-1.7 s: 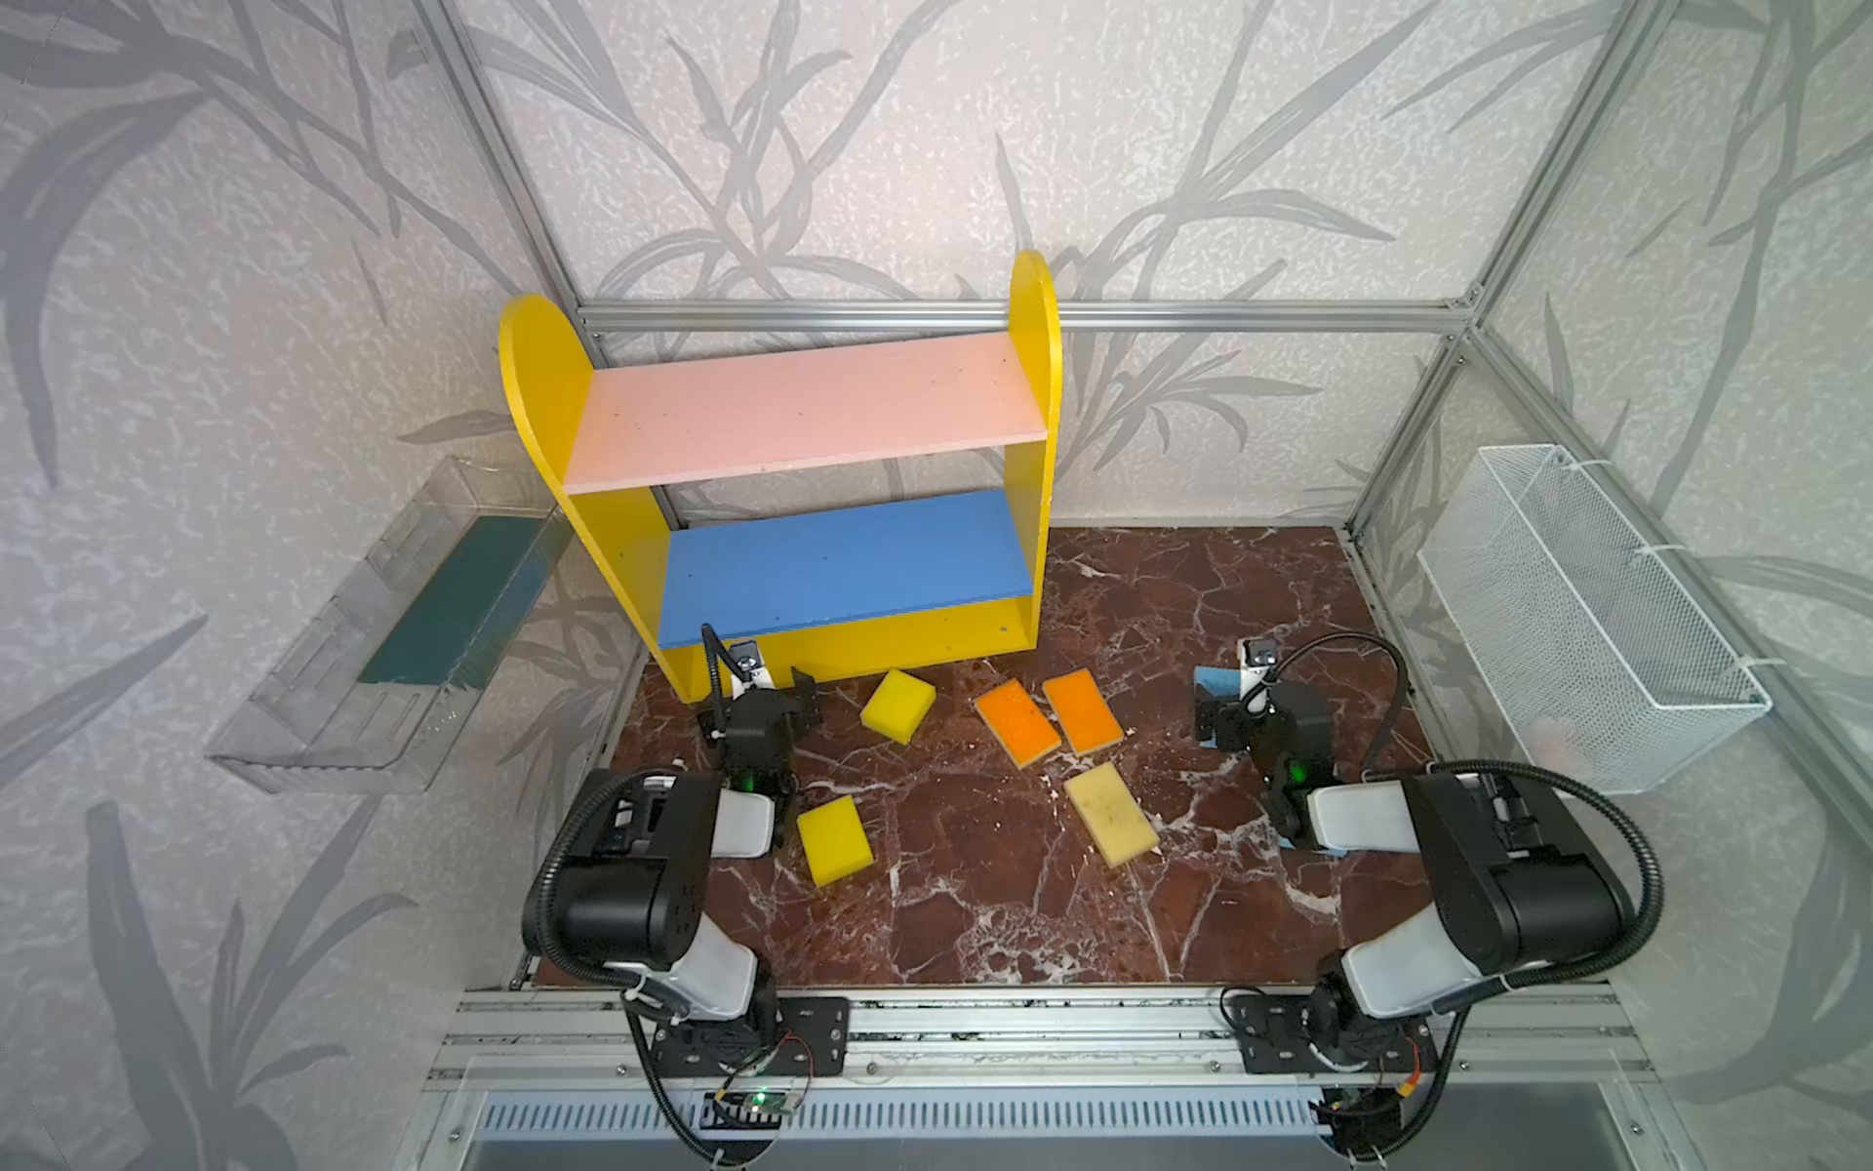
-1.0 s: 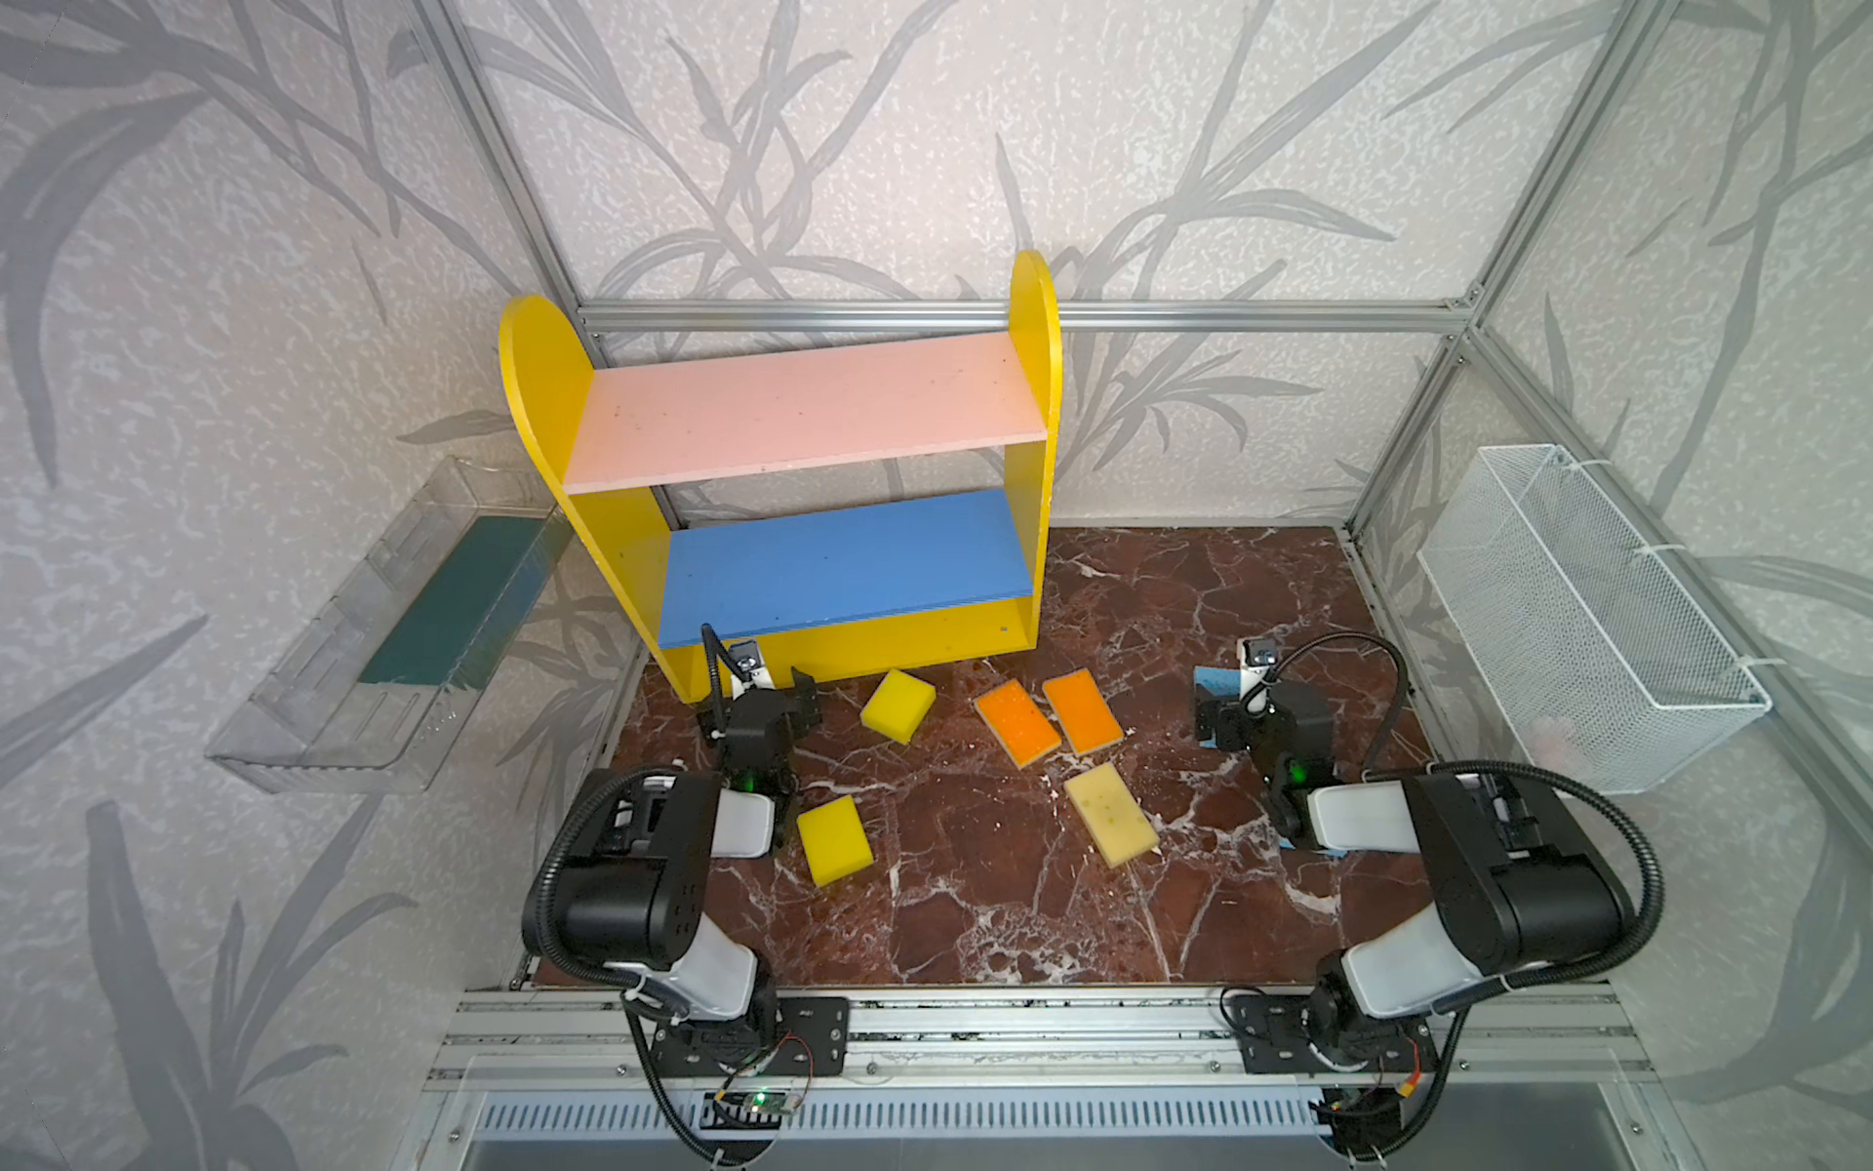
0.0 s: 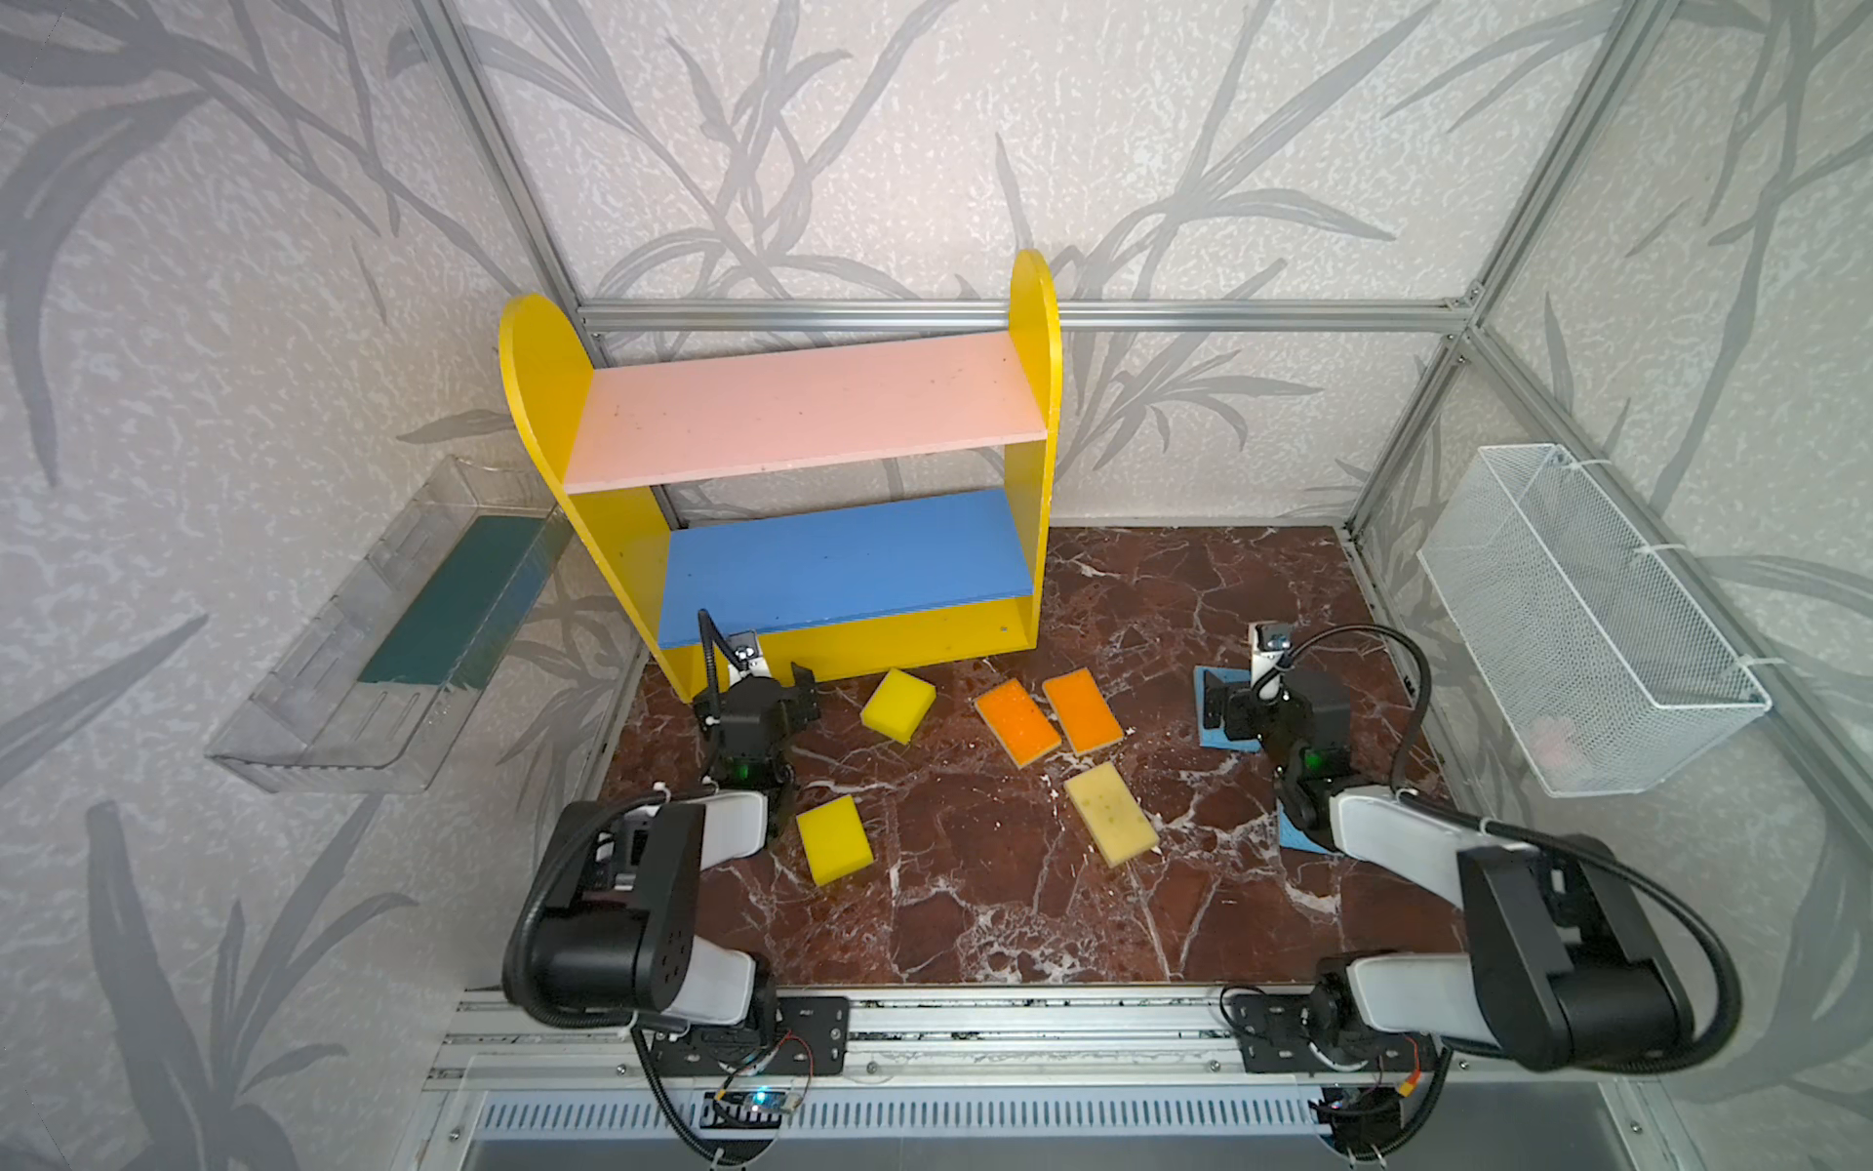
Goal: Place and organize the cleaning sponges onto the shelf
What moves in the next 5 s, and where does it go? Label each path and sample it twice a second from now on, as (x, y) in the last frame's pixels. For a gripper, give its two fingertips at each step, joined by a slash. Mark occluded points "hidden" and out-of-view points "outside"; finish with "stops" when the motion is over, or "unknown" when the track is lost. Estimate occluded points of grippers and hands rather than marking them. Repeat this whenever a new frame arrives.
yellow sponge: (834, 840) (834, 840) (834, 840) (834, 840) (832, 842) (865, 790) (931, 698) (969, 657) (973, 647) (977, 625) (979, 566)
robot's left gripper: (717, 684)/(790, 669) (744, 654)/(824, 636) (730, 758)/(807, 720) (727, 780)/(800, 738) (745, 776)/(818, 741) (766, 763)/(834, 736) (843, 720)/(887, 709) (924, 688)/(951, 682) (947, 683)/(960, 679) (959, 658)/(960, 657) (959, 608)/(961, 607)
robot's right gripper: (1208, 675)/(1280, 669) (1203, 654)/(1271, 648) (1007, 784)/(1047, 757) (877, 833)/(912, 816) (834, 847)/(855, 837) (867, 825)/(870, 824) (961, 676)/(964, 675) (985, 667)/(988, 666) (988, 658)/(989, 658) (1009, 651)/(1038, 651) (1116, 698)/(1151, 700)

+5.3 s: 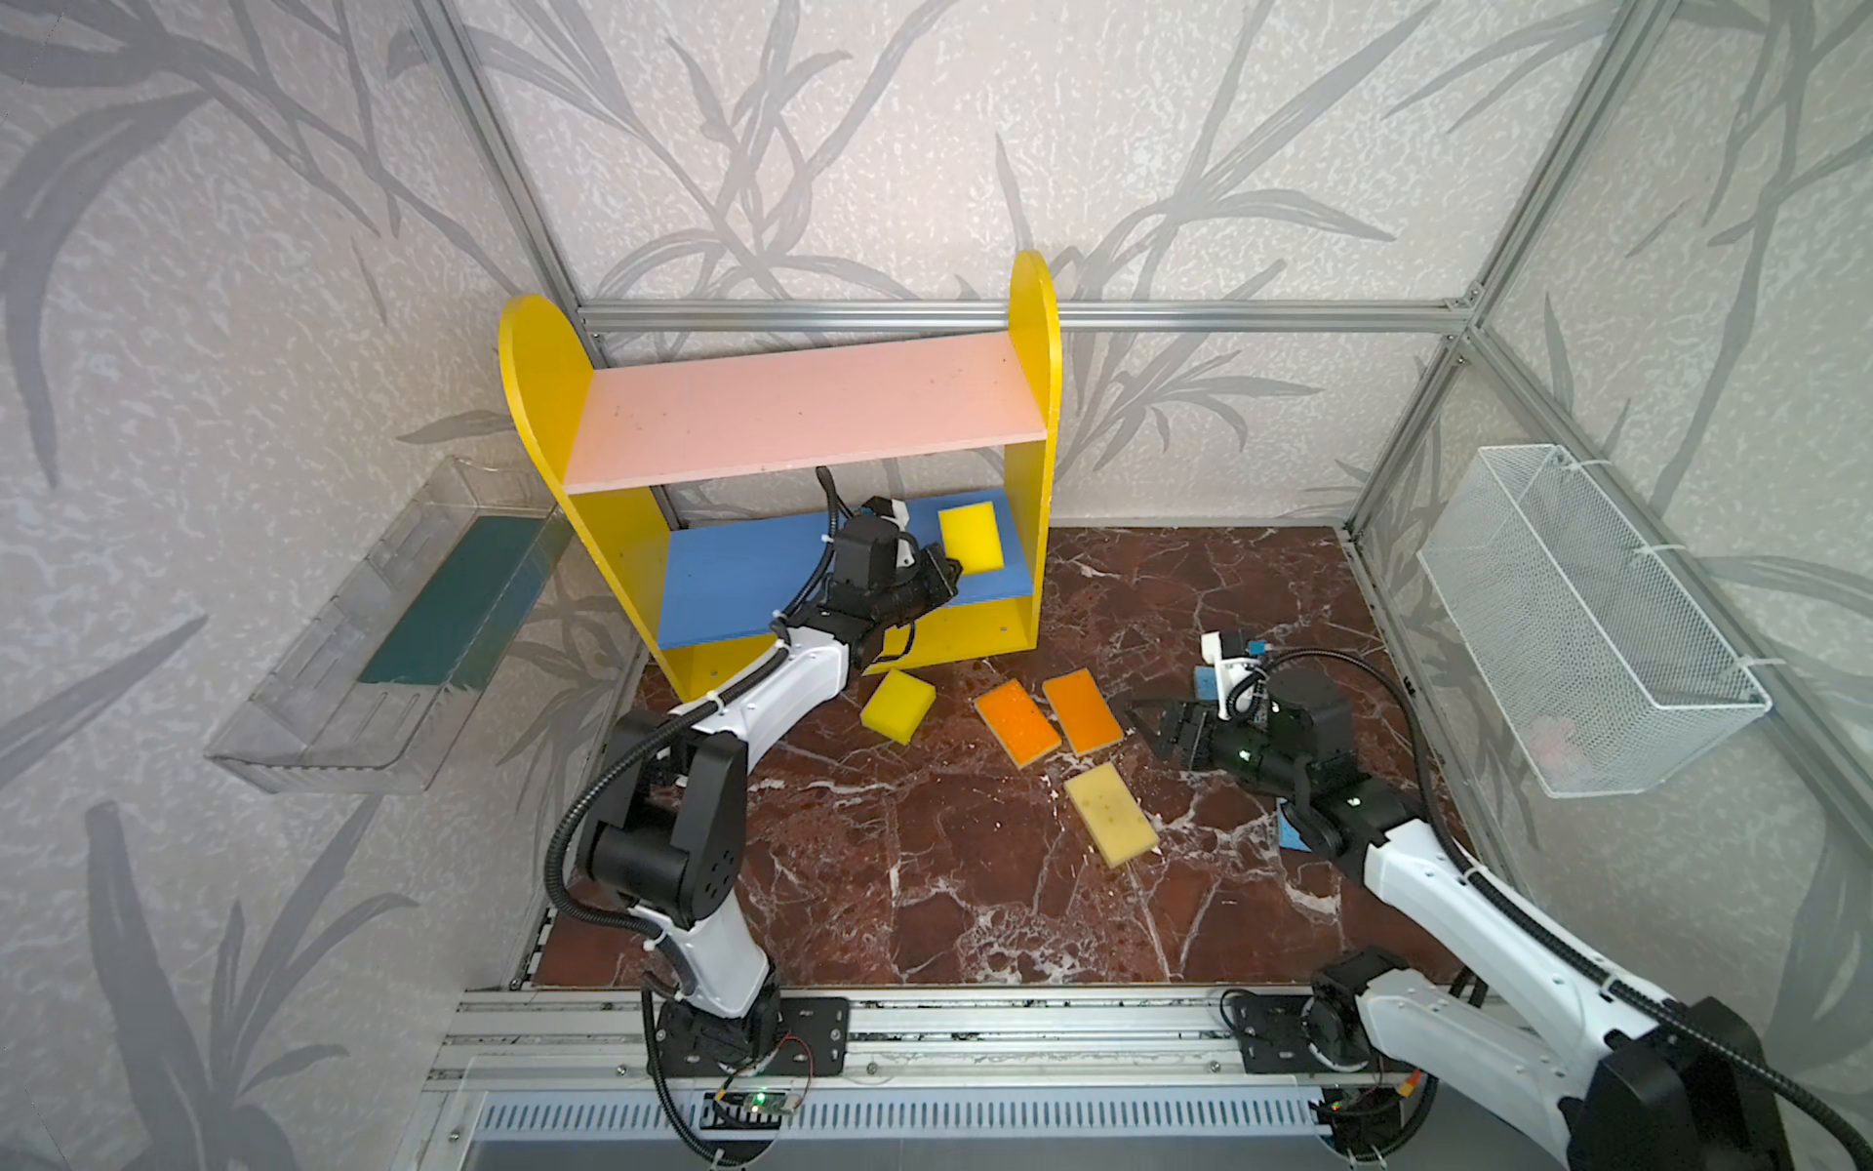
yellow sponge: (898, 706) (898, 706) (898, 706) (898, 706) (898, 706) (901, 706) (901, 706) (904, 706) (911, 691) (903, 636) (907, 585)
robot's left gripper: (960, 567)/(961, 566) (971, 564)/(974, 562) (960, 569)/(993, 548) (926, 646)/(973, 626) (869, 755)/(897, 738) (840, 733)/(874, 710) (855, 713)/(883, 695) (875, 720)/(887, 713) (889, 704)/(890, 703) (873, 641)/(875, 640) (882, 598)/(884, 597)
robot's right gripper: (1128, 706)/(1166, 708) (1126, 715)/(1165, 719) (1124, 717)/(1163, 721) (1111, 731)/(1149, 733) (1088, 749)/(1127, 745) (1076, 762)/(1115, 757) (1069, 765)/(1109, 759) (1065, 758)/(1104, 752) (1068, 752)/(1107, 748) (1075, 689)/(1119, 689) (1080, 619)/(1122, 627)

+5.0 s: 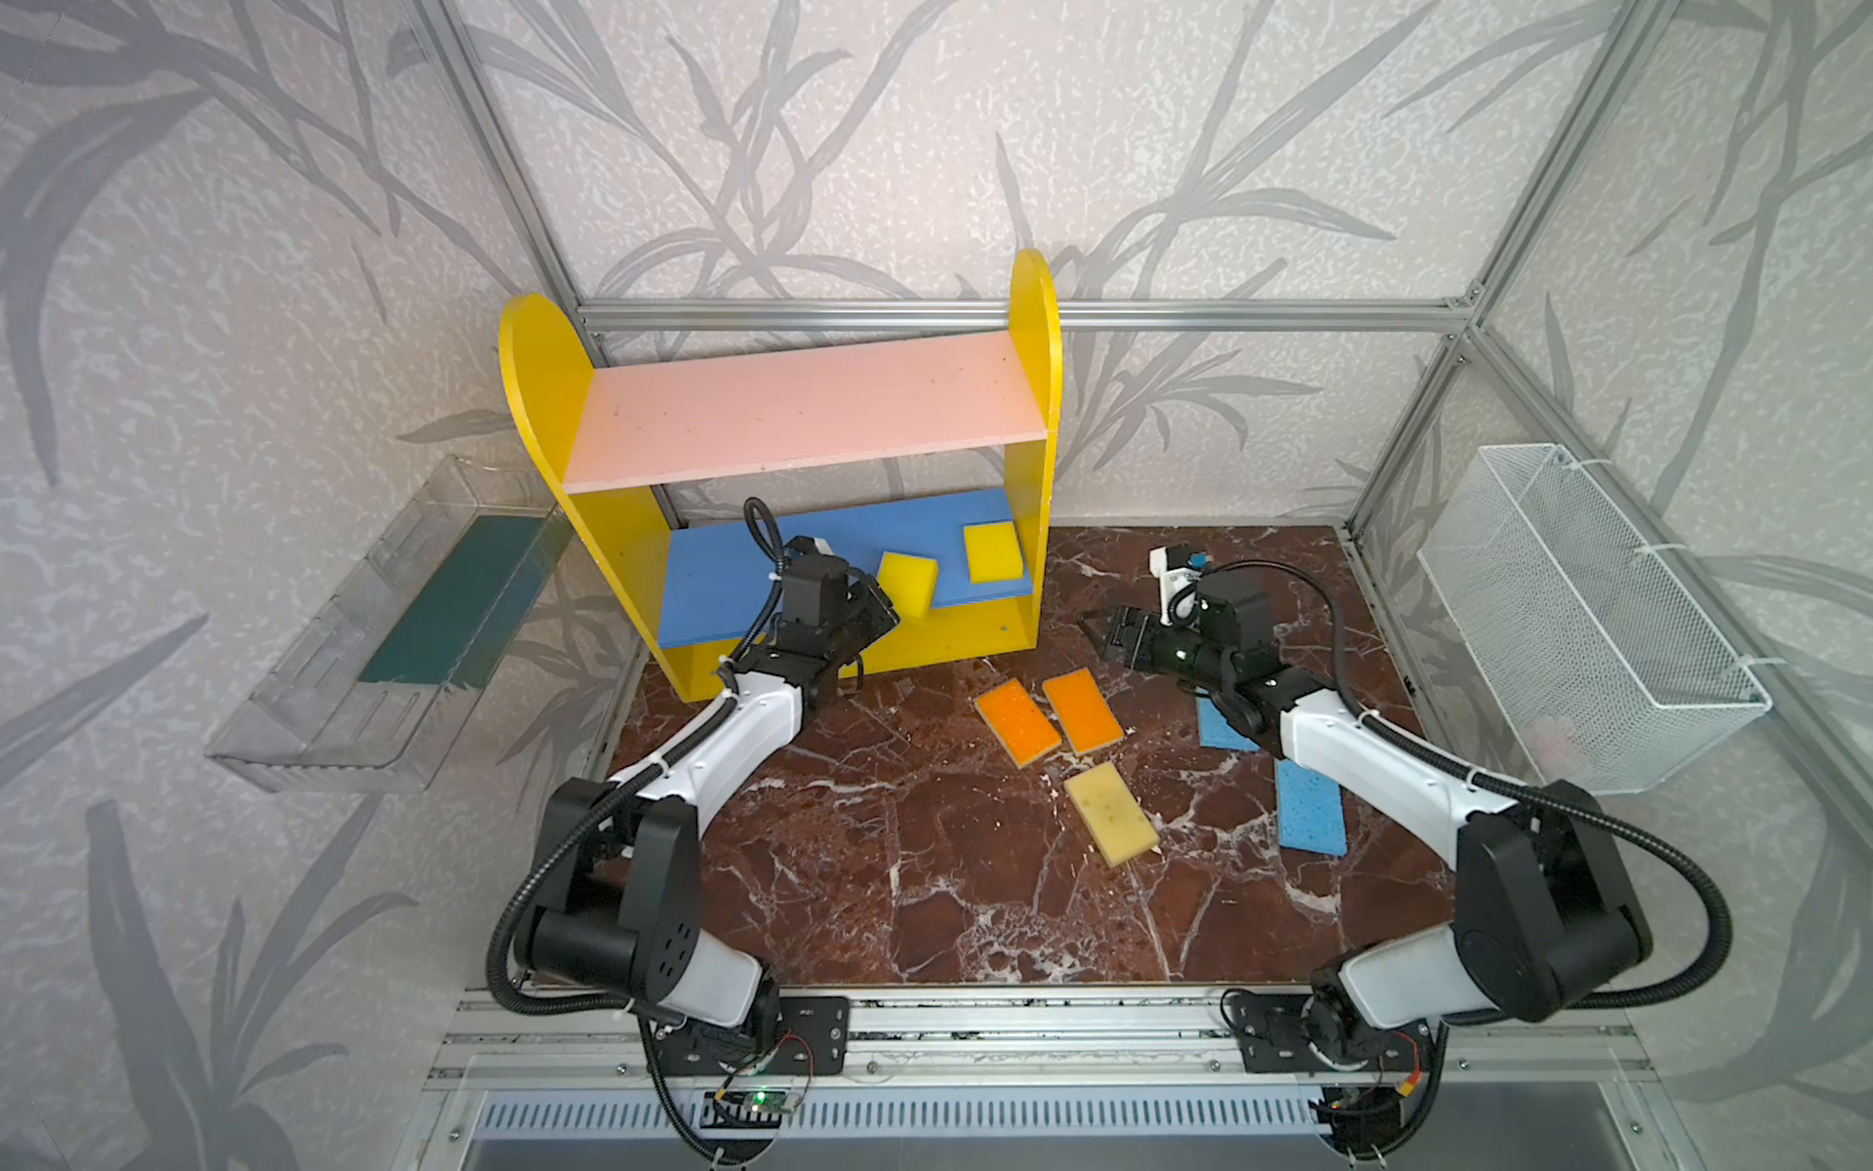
yellow sponge: (907, 585) (932, 544) (932, 540) (935, 545) (939, 550) stops
robot's left gripper: (882, 598)/(884, 597) (909, 553)/(910, 552) (911, 552)/(912, 551) (922, 562)/(936, 551) (913, 575)/(930, 560) (906, 578)/(933, 558) (921, 565)/(951, 546) (918, 575)/(964, 545) (890, 615)/(947, 583) (918, 732)/(984, 716) (922, 771)/(988, 763)
robot's right gripper: (1080, 619)/(1122, 627) (1085, 605)/(1123, 619) (1090, 596)/(1126, 612) (1090, 596)/(1125, 613) (1089, 596)/(1124, 613) (1089, 596)/(1123, 613) (1088, 598)/(1122, 615) (1086, 601)/(1121, 618) (1085, 617)/(1124, 631) (1163, 707)/(1207, 719) (1242, 715)/(1276, 738)

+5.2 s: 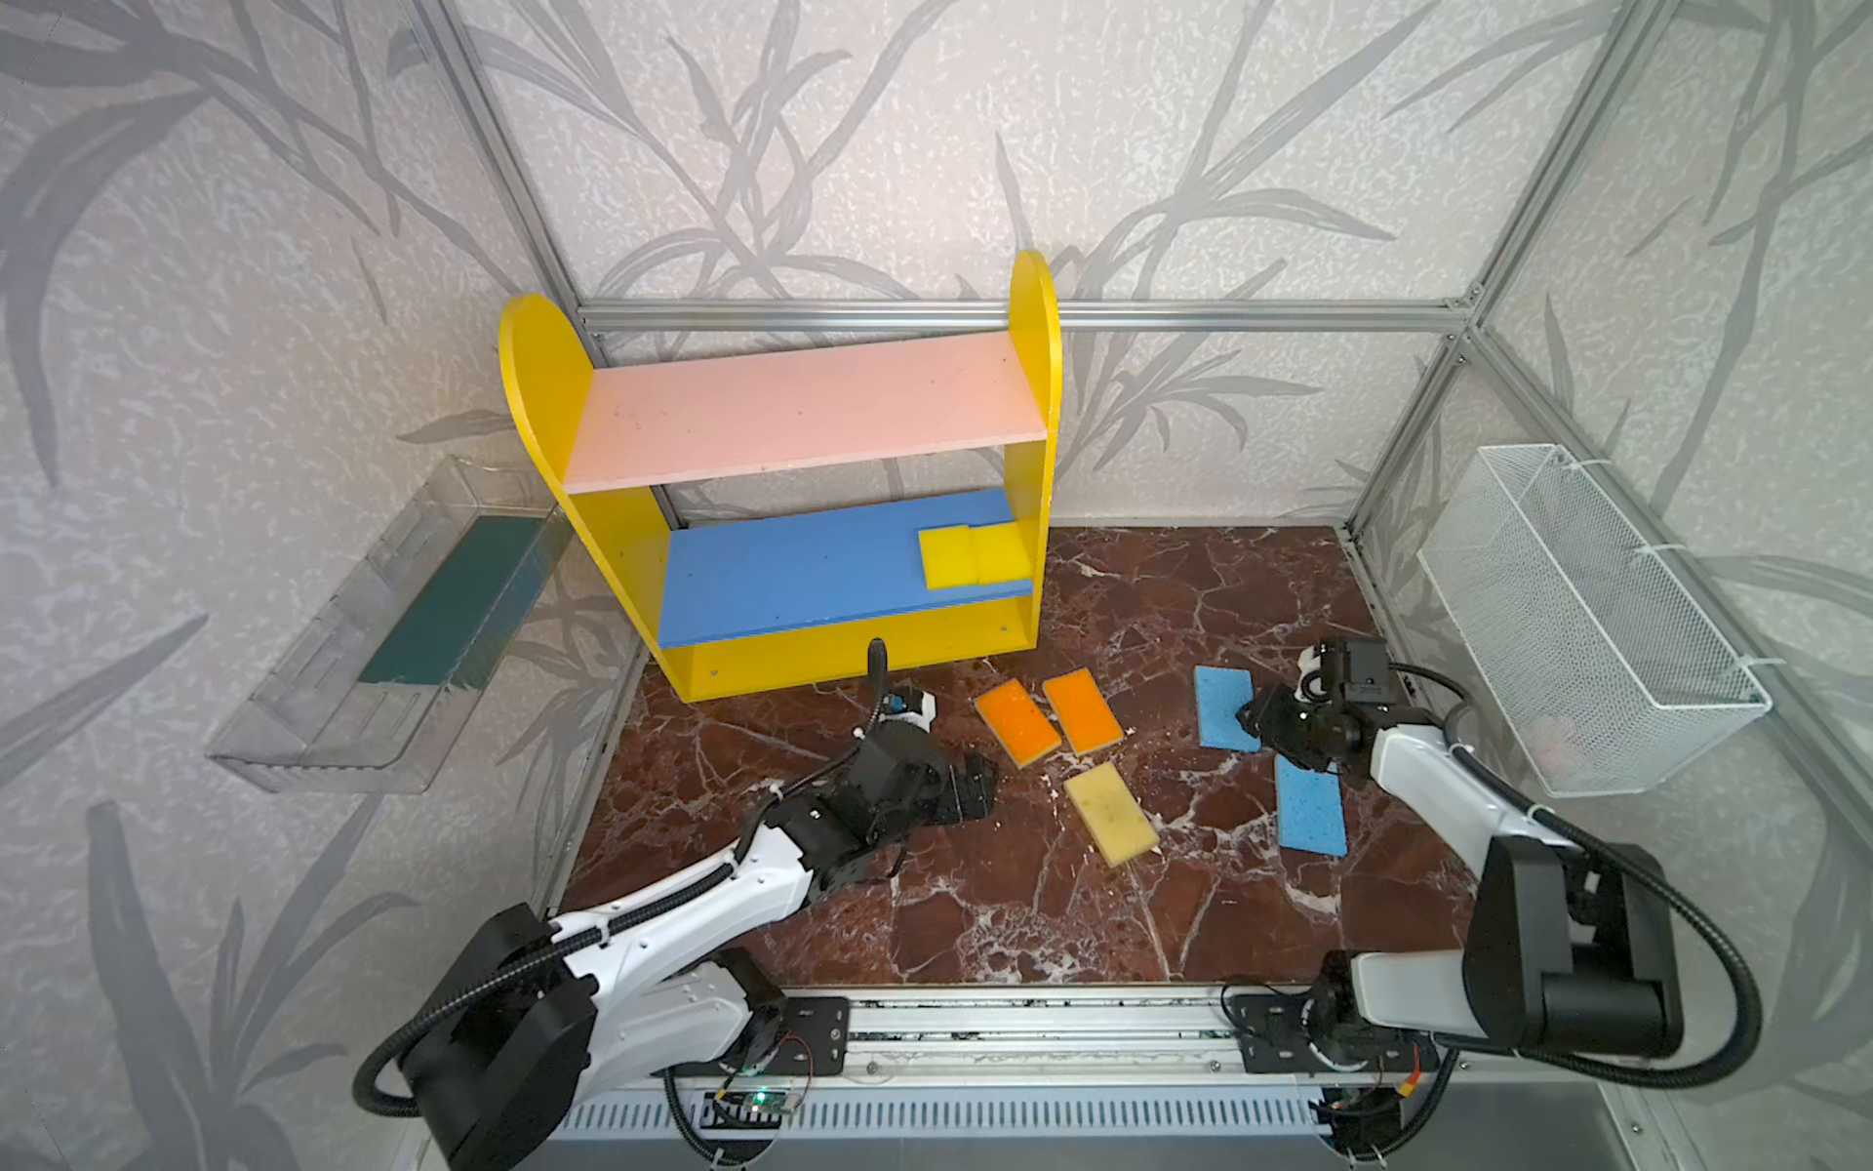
blue sponge: (1226, 706) (1226, 706) (1218, 704) (1212, 702) (1212, 701) (1202, 697) (1181, 695) (1161, 696) (1142, 697) (1134, 695) (1122, 689)
robot's left gripper: (931, 777)/(997, 770) (944, 772)/(1006, 765) (941, 764)/(1003, 755) (958, 743)/(1020, 733) (980, 726)/(1040, 715) (960, 723)/(1025, 713) (963, 702)/(1001, 696) (1034, 708)/(1074, 709) (1075, 721)/(1109, 721) (1102, 719)/(1127, 718) (1113, 718)/(1115, 718)
robot's right gripper: (1238, 714)/(1266, 733) (1236, 701)/(1268, 720) (1224, 713)/(1254, 732) (1231, 722)/(1235, 724) (1215, 720)/(1235, 733) (1220, 725)/(1222, 727) (1202, 710)/(1205, 711) (1178, 725)/(1181, 726) (1160, 726)/(1162, 727) (1152, 727)/(1154, 728) (1138, 714)/(1158, 721)

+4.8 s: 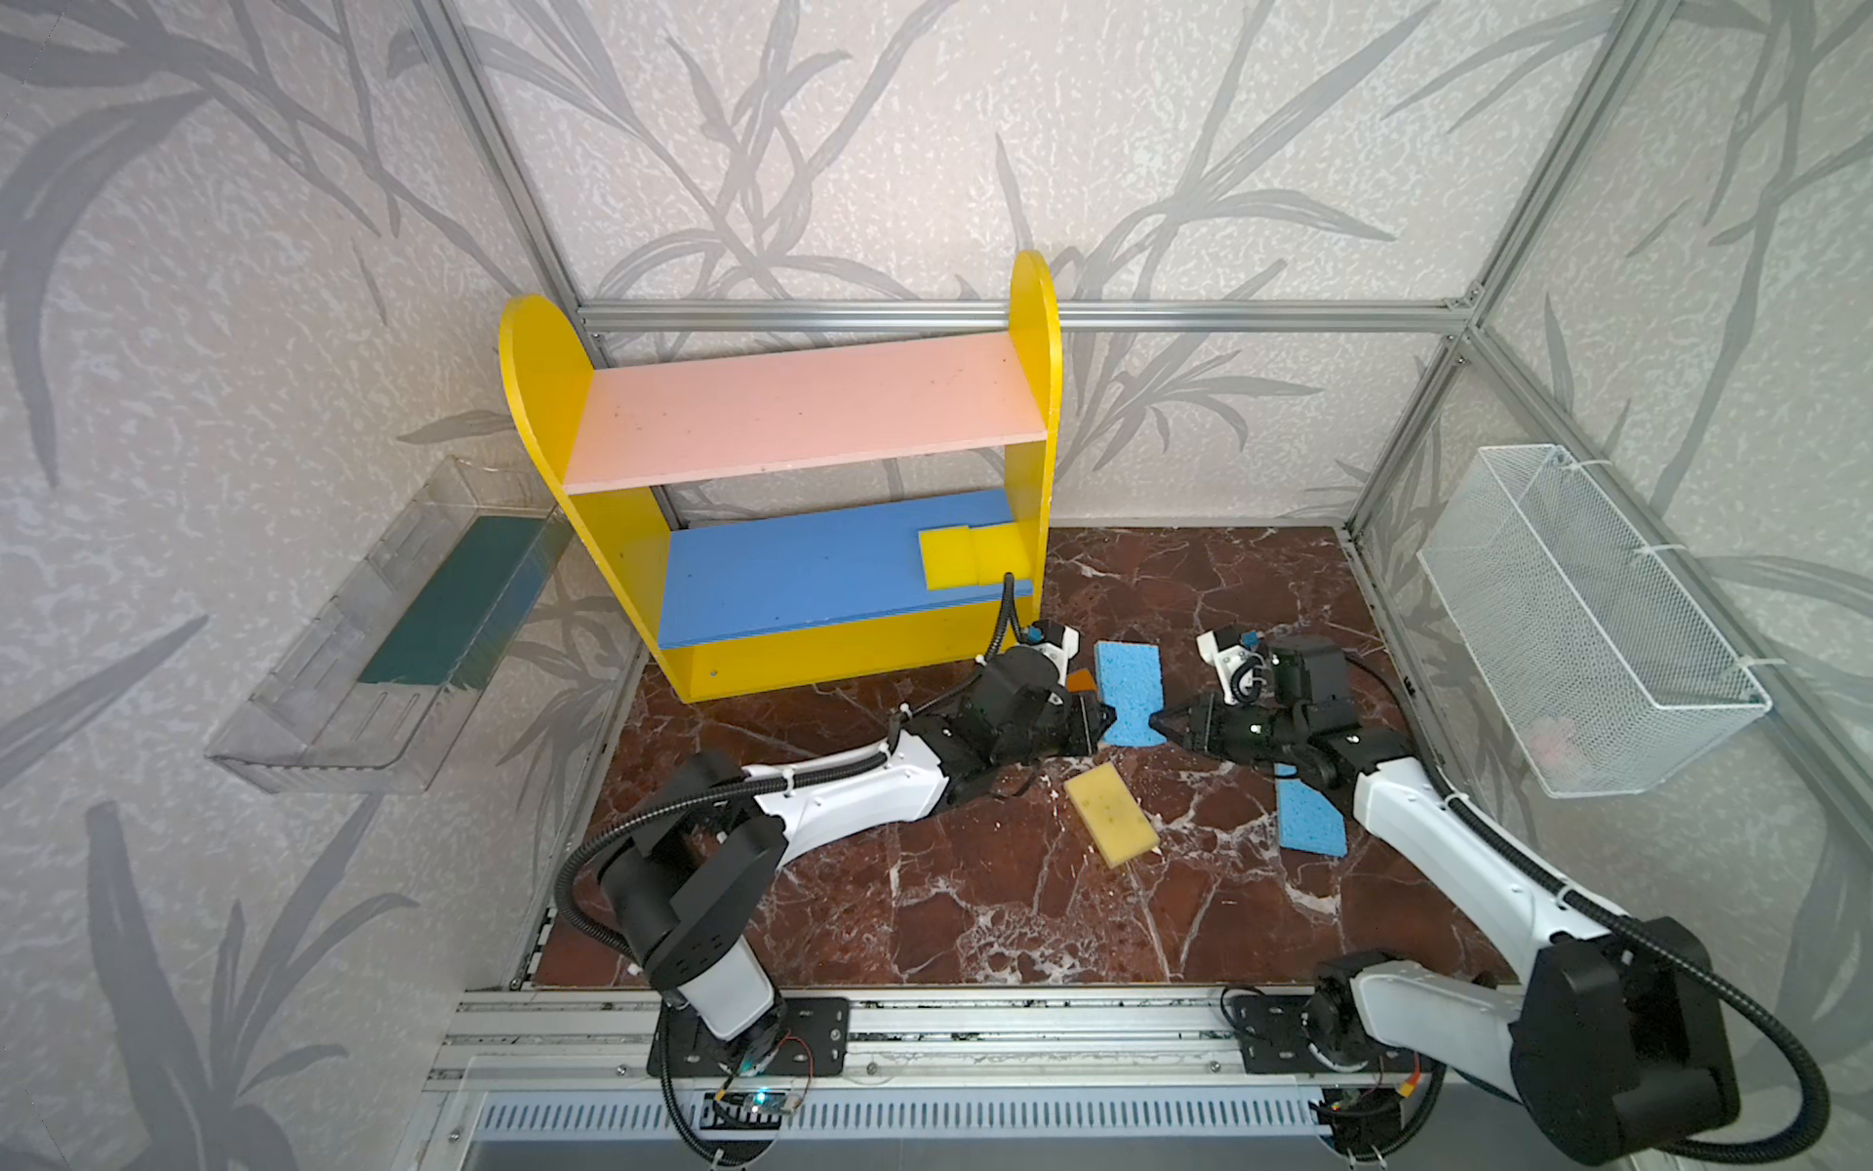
blue sponge: (1130, 694) (1088, 656) (985, 520) (961, 396) (976, 353) (986, 349) (981, 370) stops
robot's left gripper: (1114, 716)/(1116, 716) (1077, 687)/(1079, 686) (970, 544)/(971, 544) (947, 419)/(948, 418) (960, 385)/(962, 384) (973, 374)/(974, 374) (967, 386)/(987, 371) (934, 400)/(978, 376) (909, 401)/(962, 382) (928, 391)/(986, 381) (955, 370)/(1009, 360)
robot's right gripper: (1148, 721)/(1151, 722) (1148, 693)/(1182, 704) stops

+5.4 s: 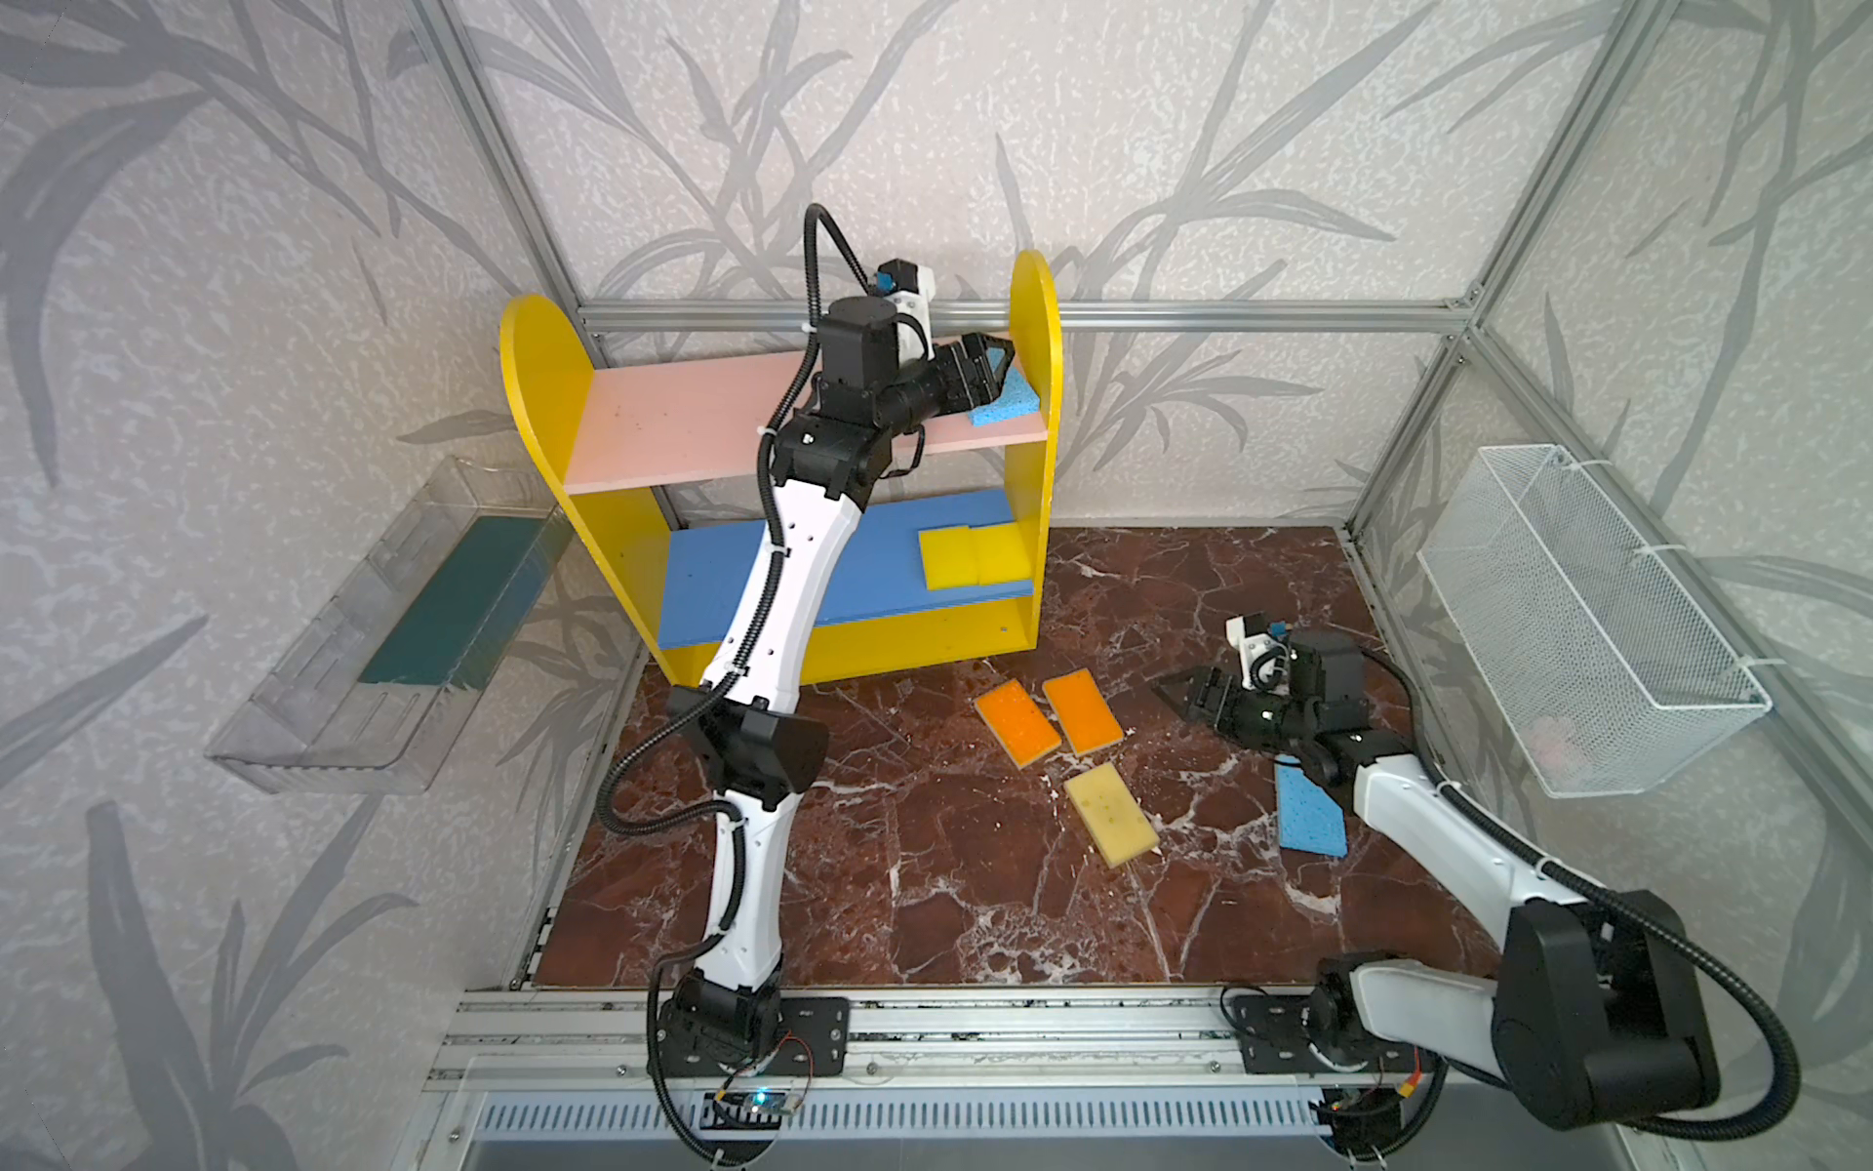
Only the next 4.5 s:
blue sponge: (1308, 805) (1308, 805) (1308, 805) (1308, 805) (1308, 805) (1308, 805) (1308, 805) (1299, 796) (1252, 787) (1220, 782)
robot's left gripper: (967, 361)/(1017, 349) (942, 370)/(997, 359) (948, 380)/(1007, 373) (963, 378)/(1018, 370) (918, 396)/(983, 388) (925, 522)/(986, 514) (962, 668)/(1014, 662) (968, 722)/(1015, 715) stops
robot's right gripper: (1154, 685)/(1187, 703) (1155, 685)/(1188, 703) (1155, 688)/(1188, 706) (1155, 688)/(1189, 705) (1162, 690)/(1199, 708) (1234, 705)/(1281, 736) (1317, 758)/(1353, 806) (1296, 755)/(1327, 805) (1237, 761)/(1267, 793) (1230, 783)/(1237, 790)

